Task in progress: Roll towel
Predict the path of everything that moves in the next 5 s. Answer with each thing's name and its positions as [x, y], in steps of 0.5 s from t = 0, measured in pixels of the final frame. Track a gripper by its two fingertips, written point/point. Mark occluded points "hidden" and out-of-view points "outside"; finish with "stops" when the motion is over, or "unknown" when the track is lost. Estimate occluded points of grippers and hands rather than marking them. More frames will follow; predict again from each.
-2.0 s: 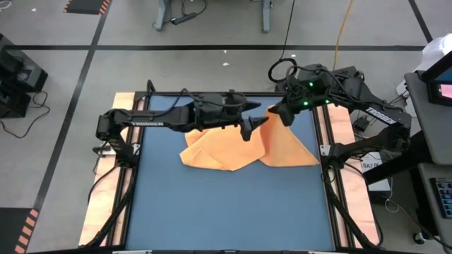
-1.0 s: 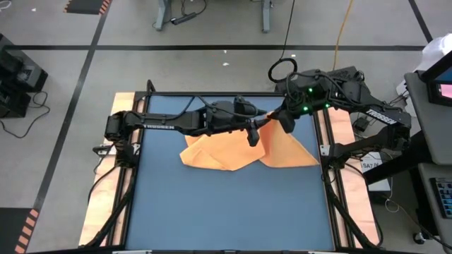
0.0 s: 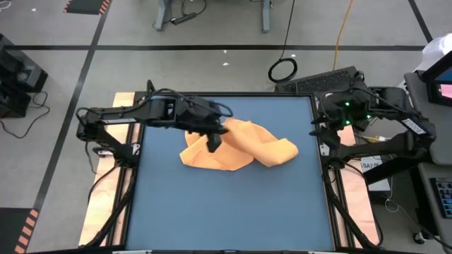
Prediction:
orange towel: [237, 145] [237, 146] [237, 147] [237, 147] [237, 144] [238, 129] [243, 83] [247, 65] [249, 82] [236, 51] [236, 47]
robot's left gripper: [226, 129]/[227, 130] [217, 143]/[217, 143] [216, 151]/[216, 151] [217, 150]/[217, 150] [217, 148]/[217, 148] [227, 101]/[228, 101] [201, 4]/[201, 4] [191, 20]/[191, 21] [196, 20]/[196, 20] outside [170, 12]/[169, 12]
robot's right gripper: [309, 135]/[311, 125] [281, 144]/[284, 138] [276, 139]/[283, 136] [277, 145]/[282, 142] [282, 147]/[282, 147] [290, 101]/[290, 101] [304, 17]/[304, 17] [317, 28]/[317, 28] [305, 33]/[305, 33] outside [311, 10]/[311, 9]

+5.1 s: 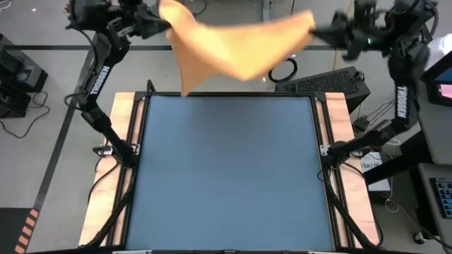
orange towel: [236, 47] [243, 81] [250, 115] [256, 143] [256, 146] [250, 144] [249, 146] [248, 148] [246, 150] [247, 147] [248, 146]
robot's left gripper: [173, 28]/[173, 28] [195, 99]/[195, 99] [198, 138]/[198, 139] [193, 170]/[193, 170] [192, 163]/[192, 163] [192, 140]/[192, 141] [196, 174]/[196, 175] [207, 170]/[207, 170] [205, 149]/[205, 150] [198, 127]/[198, 127] [196, 121]/[196, 121]
robot's right gripper: [308, 34]/[308, 34] [316, 85]/[316, 85] [321, 105]/[321, 105] [328, 143]/[328, 143] [322, 150]/[322, 150] [314, 138]/[314, 138] [323, 152]/[323, 152] [309, 151]/[309, 151] [303, 137]/[303, 137] [303, 137]/[303, 137] [308, 129]/[308, 129]

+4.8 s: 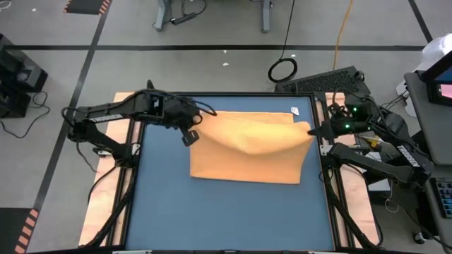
robot's left gripper: [196, 121]/[196, 122] [198, 127]/[198, 127] [199, 126]/[199, 126] [200, 125]/[200, 125] [201, 123]/[201, 123] [202, 118]/[202, 119] [202, 115]/[202, 115] [206, 113]/[207, 114] [205, 115]/[206, 116] stops
robot's right gripper: [307, 132]/[307, 132] [306, 126]/[306, 126] [298, 128]/[298, 128] [301, 121]/[301, 121] [297, 120]/[297, 120] [295, 121]/[295, 121] [293, 121]/[294, 121] [293, 122]/[301, 121] [298, 94]/[308, 93] [295, 90]/[304, 87] [289, 94]/[298, 91]

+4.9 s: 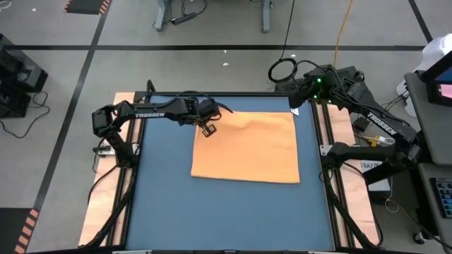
orange towel: [245, 146] [245, 146] [245, 146] [245, 146] [245, 146] [234, 152] [229, 155] stops
robot's left gripper: [204, 115]/[205, 117] [185, 108]/[190, 113] [204, 96]/[207, 99] [203, 140]/[203, 140] [199, 166]/[199, 166] [180, 179]/[180, 179] [194, 154]/[195, 155] [208, 128]/[208, 128] [203, 124]/[203, 124] [213, 135]/[213, 135] [204, 132]/[204, 132]
robot's right gripper: [290, 94]/[298, 91] [288, 98]/[296, 95] [282, 110]/[288, 106] [280, 144]/[282, 142] [280, 158]/[281, 157] [273, 163]/[273, 163] [257, 139]/[257, 139] [242, 128]/[242, 128] [241, 125]/[241, 125] [245, 130]/[245, 130] [245, 122]/[245, 122]

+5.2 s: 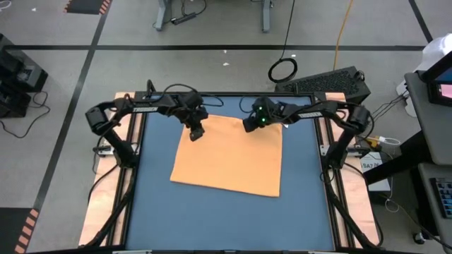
robot's left gripper: [203, 132]/[204, 132] [196, 129]/[196, 130] [214, 125]/[214, 125] [214, 130]/[214, 130] [210, 128]/[210, 128] [216, 130]/[216, 130] [209, 132]/[209, 132] [203, 138]/[203, 138] [196, 127]/[196, 127] [208, 137]/[208, 138] [210, 163]/[211, 163]
robot's right gripper: [247, 125]/[248, 125] [250, 118]/[250, 118] [249, 129]/[249, 129] [243, 122]/[243, 122] [242, 129]/[243, 129] [243, 124]/[243, 124] [239, 114]/[240, 114] [239, 124]/[239, 124] [252, 127]/[252, 127] [265, 135]/[265, 135] [266, 137]/[266, 137]

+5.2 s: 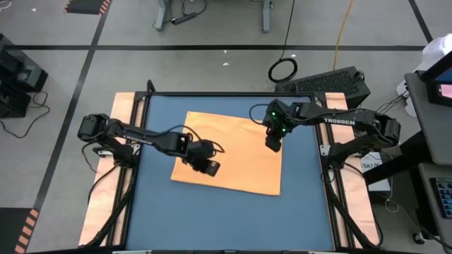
robot's left gripper: [211, 171]/[212, 171] [207, 167]/[207, 167] [196, 170]/[196, 170] [192, 165]/[192, 165] [168, 164]/[168, 165] [162, 163]/[167, 165] [164, 166]/[171, 169] [170, 166]/[173, 168] [173, 167]/[173, 167] [167, 171]/[172, 172] [169, 170]/[175, 171]
robot's right gripper: [266, 140]/[266, 140] [269, 144]/[269, 144] [262, 156]/[262, 156] [253, 164]/[253, 164] [254, 152]/[254, 152] [254, 152]/[254, 152] [255, 160]/[255, 160] [255, 158]/[255, 158] [250, 154]/[251, 154] [250, 150]/[250, 150] [250, 147]/[250, 147]

